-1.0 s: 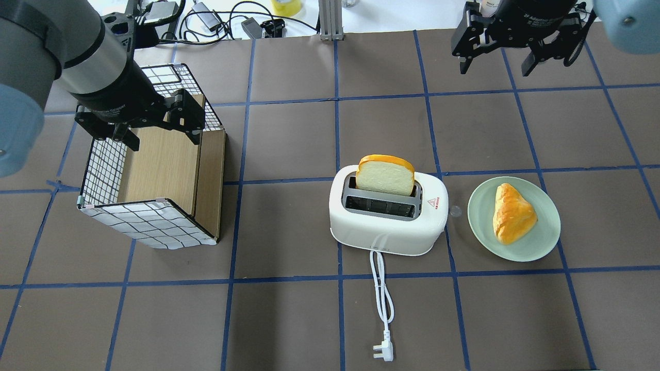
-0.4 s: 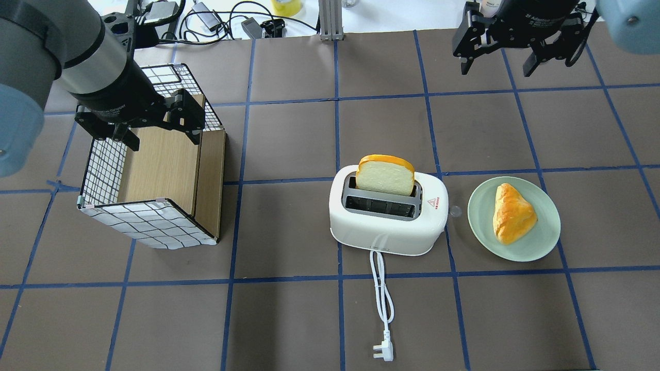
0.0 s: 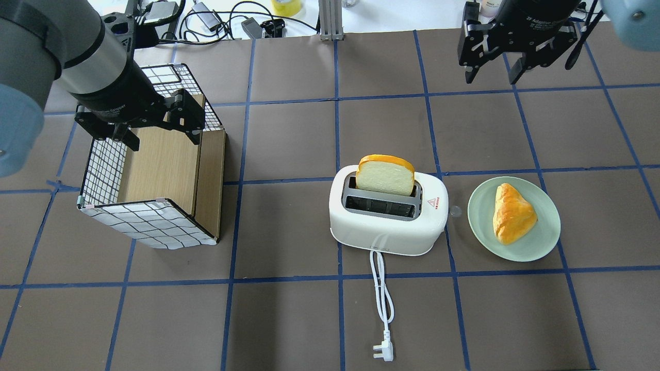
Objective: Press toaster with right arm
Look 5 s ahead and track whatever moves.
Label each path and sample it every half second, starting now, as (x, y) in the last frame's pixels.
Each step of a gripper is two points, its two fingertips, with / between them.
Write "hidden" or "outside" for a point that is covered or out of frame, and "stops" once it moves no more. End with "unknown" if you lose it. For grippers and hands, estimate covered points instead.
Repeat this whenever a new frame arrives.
robot's right gripper: (465, 74)/(519, 76) (470, 104)/(476, 104) (467, 106)/(467, 106) (478, 124)/(478, 124) (484, 168)/(484, 168) (467, 195)/(467, 195) (462, 203)/(462, 203) (459, 206)/(459, 206) (458, 209)/(458, 209) stops

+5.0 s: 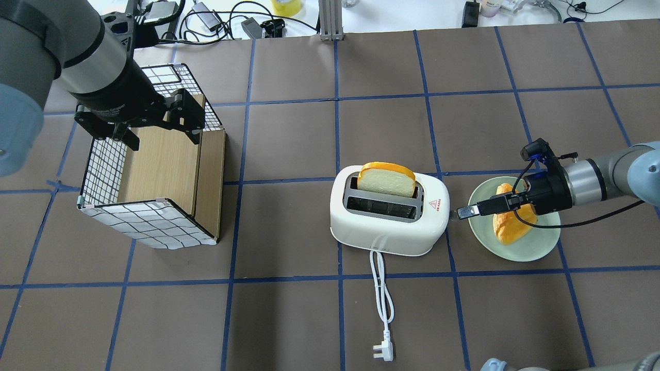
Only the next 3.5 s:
robot's right gripper: (459, 213)/(459, 213) (456, 221)/(456, 221) (456, 226)/(456, 226) (459, 220)/(459, 220) (488, 174)/(488, 174) (509, 123)/(509, 123) (497, 111)/(501, 111) (466, 78)/(496, 79)

